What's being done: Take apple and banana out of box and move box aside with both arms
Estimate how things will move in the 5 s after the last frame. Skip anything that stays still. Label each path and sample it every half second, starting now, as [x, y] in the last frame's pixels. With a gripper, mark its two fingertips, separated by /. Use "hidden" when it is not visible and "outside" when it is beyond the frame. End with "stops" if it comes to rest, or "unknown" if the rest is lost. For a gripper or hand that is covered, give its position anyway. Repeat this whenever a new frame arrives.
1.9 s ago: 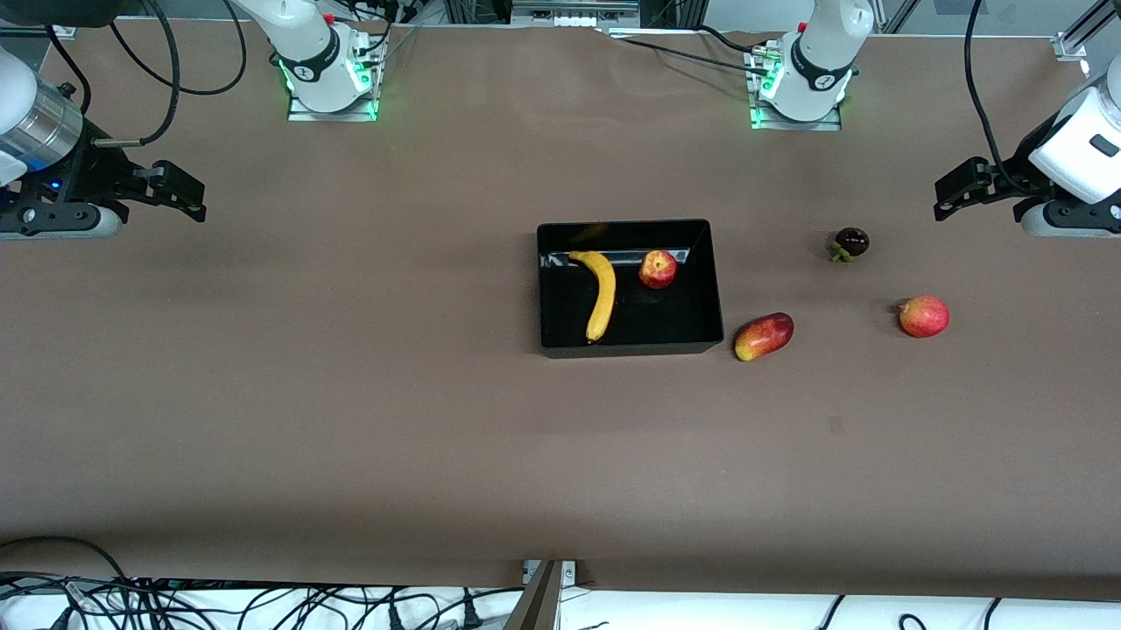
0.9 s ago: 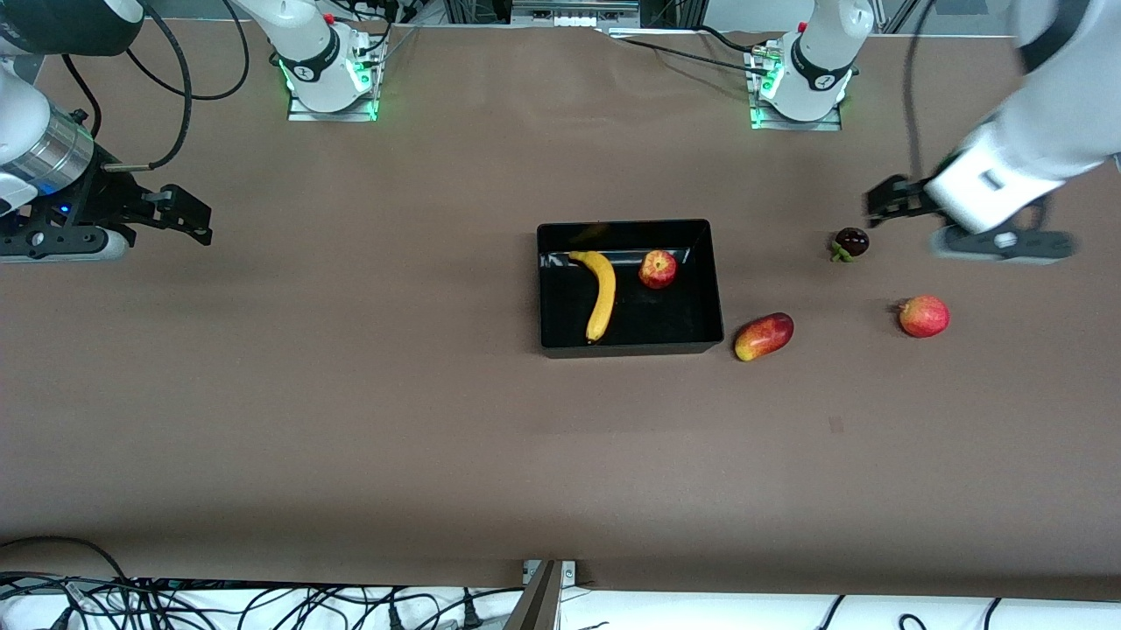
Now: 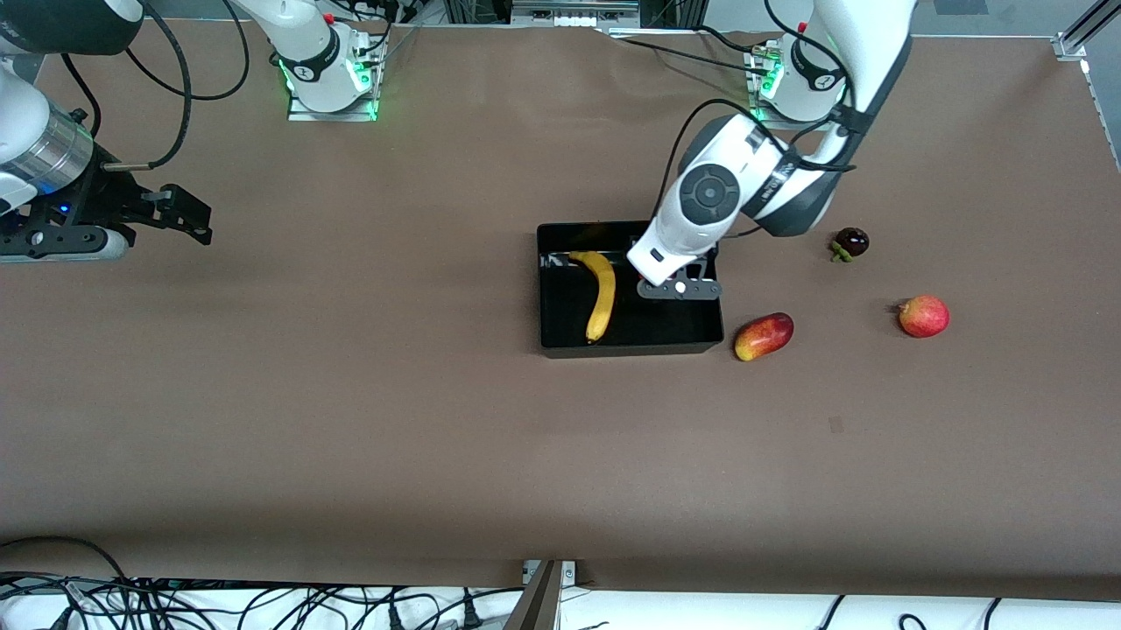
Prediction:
red-yellow apple: hidden hidden [659, 268] [702, 266] [809, 260] [823, 257] hidden hidden [802, 259] stops
robot's left gripper: [637, 260]/[686, 260] [636, 266]/[681, 267] [637, 274]/[675, 275] [661, 274]/[697, 273] [801, 264]/[841, 270] [796, 259]/[828, 270] [778, 258]/[813, 269] [776, 257]/[827, 269] [634, 256]/[686, 257] [581, 295]/[627, 293] [579, 304]/[613, 301]

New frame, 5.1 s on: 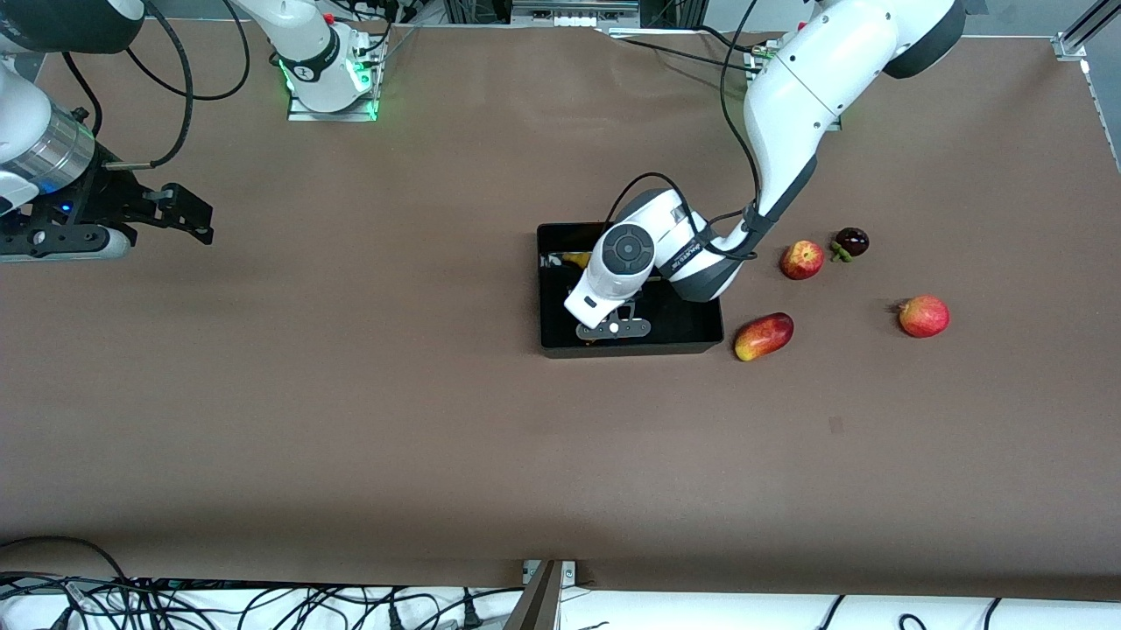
yellow banana: [597, 294] [617, 299] [707, 293] [820, 307] [864, 332] [851, 334] stops
black rectangular box: [629, 287] [630, 295] [631, 296] [631, 296] [631, 296] [631, 296] [631, 296] [631, 296] [596, 304] [492, 313] [359, 317]
robot's left gripper: [583, 304]/[608, 302] [610, 307]/[627, 305] [680, 299]/[699, 295] [842, 315]/[862, 319] [846, 342]/[862, 349] [841, 339]/[876, 354] [887, 316]/[944, 337] [935, 291]/[1005, 309] [971, 241]/[1049, 246] [948, 229]/[1021, 228] [951, 229]/[1024, 228]
robot's right gripper: [123, 245]/[196, 243] [123, 245]/[196, 243] [124, 245]/[197, 243] [142, 245]/[215, 241] [312, 258]/[371, 243] [464, 278]/[515, 262] [514, 303]/[559, 287] [530, 311]/[549, 304] [515, 321]/[518, 320] [365, 341]/[369, 341] [241, 332]/[244, 332]

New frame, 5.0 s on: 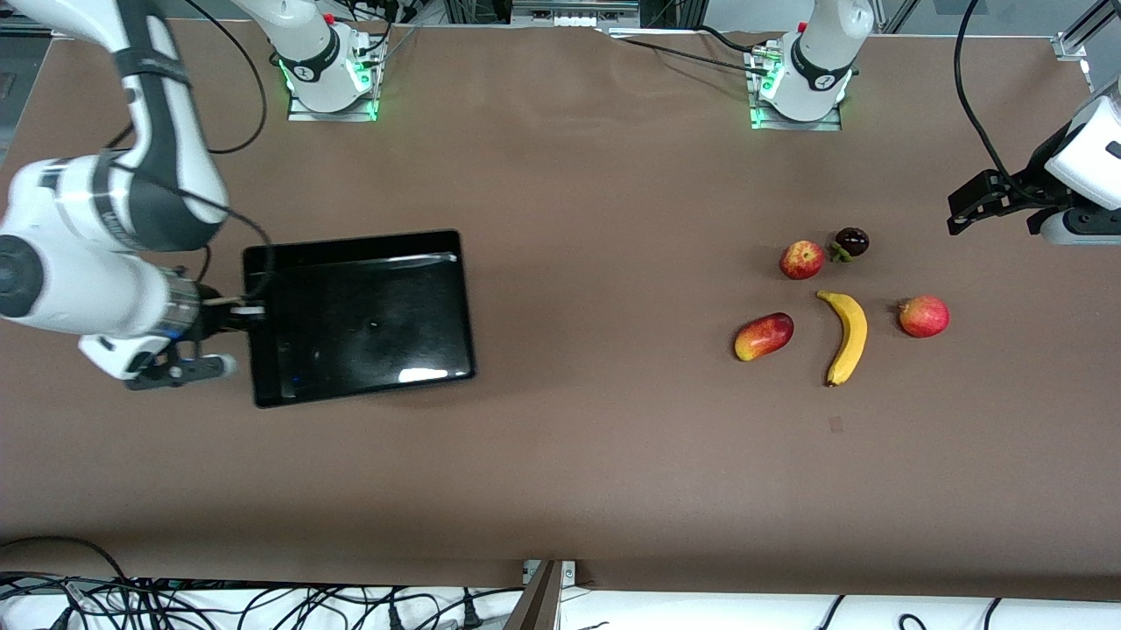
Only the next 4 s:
black rectangular box: [359, 317] [335, 304] [329, 300] [336, 303] stops
robot's left gripper: [951, 229]/[1024, 228] [956, 227]/[1029, 225] [962, 219]/[1035, 217] [973, 206]/[1046, 201] [938, 234]/[1009, 227] [930, 228]/[1001, 219] stops
robot's right gripper: [242, 332]/[245, 332] [210, 315]/[214, 314] [238, 316]/[241, 316] [243, 316]/[249, 315] [211, 326]/[248, 318] [172, 302]/[228, 288] [126, 209]/[195, 195] [125, 192]/[196, 179] unknown

